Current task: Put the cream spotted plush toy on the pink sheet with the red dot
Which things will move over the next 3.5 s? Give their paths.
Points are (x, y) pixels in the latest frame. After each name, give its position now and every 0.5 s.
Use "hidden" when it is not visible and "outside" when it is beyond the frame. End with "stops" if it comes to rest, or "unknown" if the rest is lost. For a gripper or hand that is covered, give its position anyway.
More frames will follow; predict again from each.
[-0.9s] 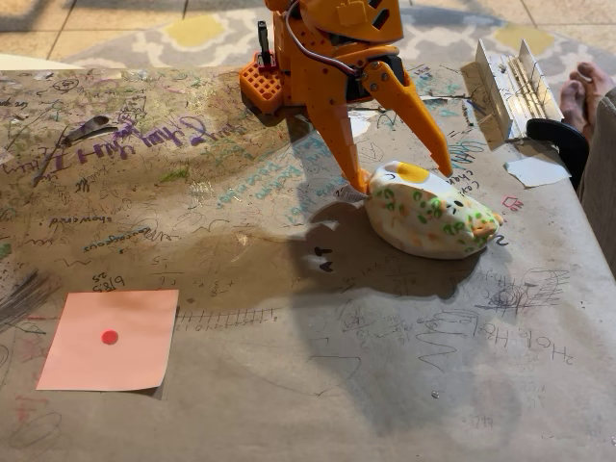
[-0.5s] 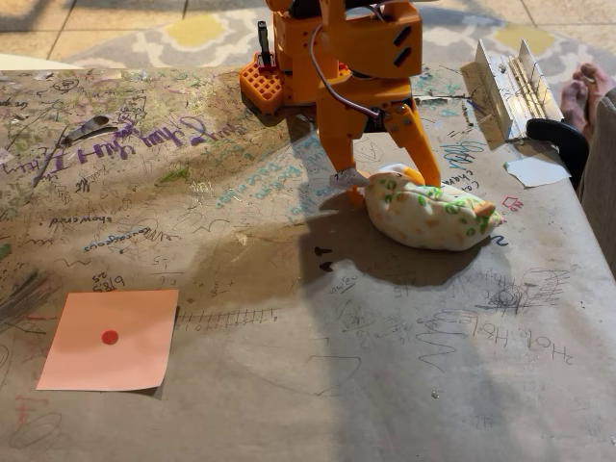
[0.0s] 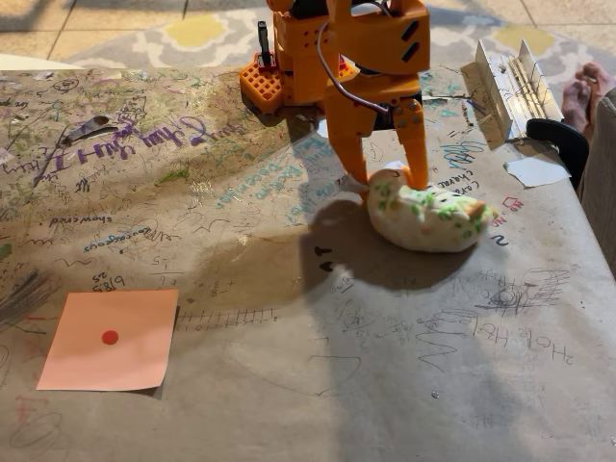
cream spotted plush toy: (427, 212) hidden hidden hidden hidden hidden hidden (89, 375)

